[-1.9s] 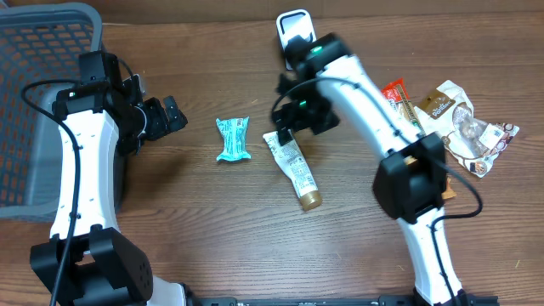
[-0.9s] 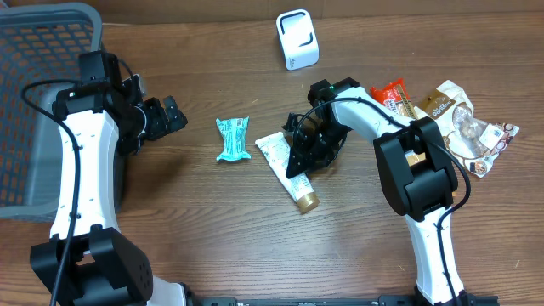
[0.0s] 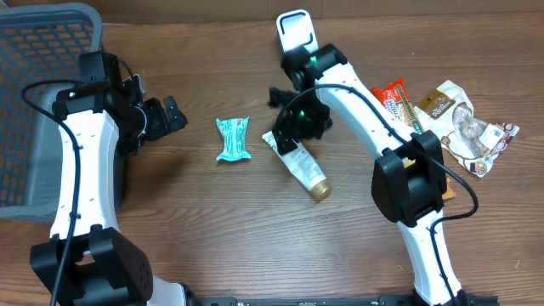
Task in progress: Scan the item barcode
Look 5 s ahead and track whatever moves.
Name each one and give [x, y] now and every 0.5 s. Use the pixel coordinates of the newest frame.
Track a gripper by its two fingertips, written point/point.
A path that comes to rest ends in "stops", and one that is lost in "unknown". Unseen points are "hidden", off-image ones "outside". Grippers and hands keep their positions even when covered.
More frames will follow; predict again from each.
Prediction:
white tube with gold cap: [297, 163] [298, 162] [342, 142] [348, 138] [354, 134] [316, 164] [294, 181] [294, 181] [293, 179] [290, 174] [288, 169]
robot's right gripper: [283, 156]/[305, 141] [273, 192]/[291, 183] [319, 173]/[340, 168] [325, 125]/[344, 119] [358, 122]/[377, 122] [319, 162]/[335, 154] [281, 173]/[299, 155] [311, 186]/[311, 186] [323, 184]/[323, 184] [314, 145]/[316, 145] [289, 150]/[314, 147]

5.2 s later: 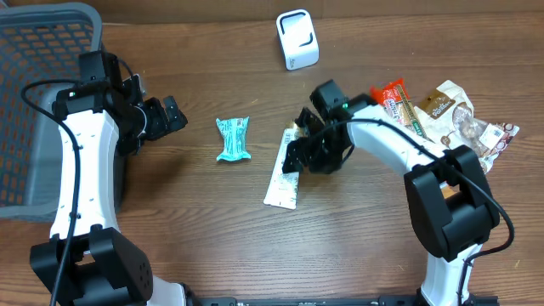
white tube with gold cap: [286, 167] [280, 165] [278, 164] [290, 161] [303, 159] [313, 156] [321, 153] [322, 124] [317, 79] hidden [316, 17]
robot's right gripper: [285, 172]/[309, 170] [271, 178]/[288, 180] [282, 178]/[282, 178] [313, 165]/[325, 161] [313, 165]/[332, 158] [305, 172]/[317, 167] [313, 171]/[313, 171] [325, 138]/[325, 138] [321, 102]/[321, 102] [329, 29]/[329, 29] [328, 29]/[328, 29]

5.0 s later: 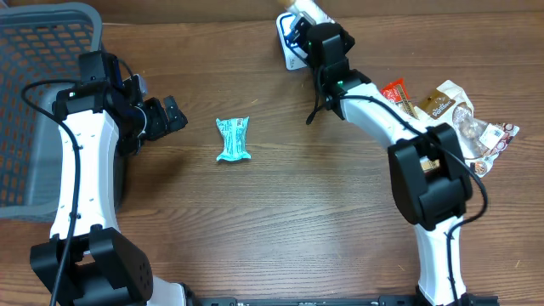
white tube with gold cap: [316, 17] [317, 23] [319, 29] [327, 42] [338, 57] [353, 78] [386, 120] [406, 144] stops
orange spaghetti pack: [411, 140] [411, 140] [411, 140] [411, 140] [411, 140] [413, 140] [423, 140] [432, 139] stops
white and brown snack pouch: [464, 128] [464, 128] [464, 128] [464, 128] [464, 128] [466, 128] [477, 129] [485, 130] stops
robot's right gripper: [328, 29]/[328, 29] [331, 39]/[331, 39] [334, 39]/[334, 39] [336, 41]/[336, 41] [336, 52]/[336, 52] [361, 113]/[361, 113] [382, 161]/[382, 161] [405, 160]/[446, 157] [338, 82]/[369, 86] [243, 142]/[265, 139] [231, 123]/[234, 122]

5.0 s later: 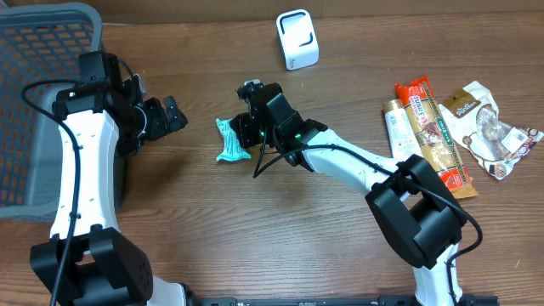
small teal packet: [233, 139] [232, 139] [232, 140] [236, 141] [236, 143] [228, 148] [228, 148] [229, 149] [243, 152] [263, 154] [259, 156]
robot's right gripper: [231, 125]/[234, 124] [237, 132]/[239, 131] [238, 135]/[253, 129] [242, 136]/[269, 119] [221, 152]/[232, 148] [271, 165]/[287, 161] [250, 133]/[274, 137] [238, 157]/[252, 160] [265, 153]/[266, 153] [280, 140]/[309, 132] [259, 154]/[275, 148]

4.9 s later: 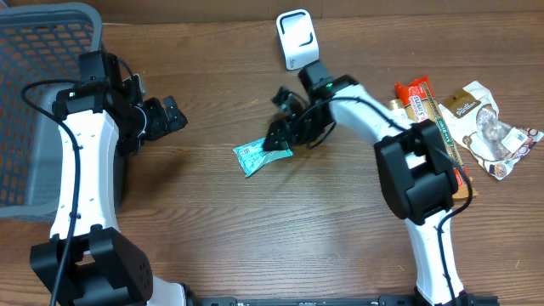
small teal packet: [263, 154] [244, 161] [272, 125] [290, 86] [299, 54] [309, 22] [309, 19] [304, 15] [320, 27] [359, 42] [399, 58]
robot's right gripper: [265, 150]/[284, 144] [251, 163]/[251, 163] [284, 129]/[284, 129] [307, 84]/[307, 84] [314, 38]/[314, 38] [316, 5]/[316, 5] [312, 18]/[312, 18] [305, 13]/[305, 13] [306, 18]/[306, 18] [307, 18]/[307, 18] [371, 31]/[371, 31]

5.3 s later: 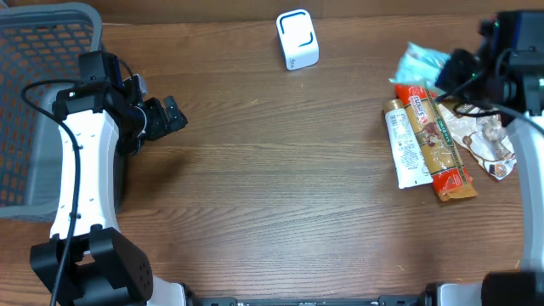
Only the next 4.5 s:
small teal packet: [422, 67] [443, 97] [464, 127] [472, 139] [469, 135] stops
robot's left gripper: [146, 140]/[183, 121] [146, 140]/[183, 121] [146, 140]/[183, 121] [146, 140]/[183, 121] [146, 140]/[183, 121] [146, 140]/[183, 121] [146, 140]/[183, 121] [146, 140]/[183, 121] [141, 139]/[179, 121] [156, 127]/[201, 128]
robot's right gripper: [443, 75]/[443, 75] [451, 113]/[466, 130] [403, 104]/[437, 120] [358, 119]/[397, 115] [365, 110]/[414, 82] [387, 173]/[437, 152] [379, 185]/[424, 166] stops

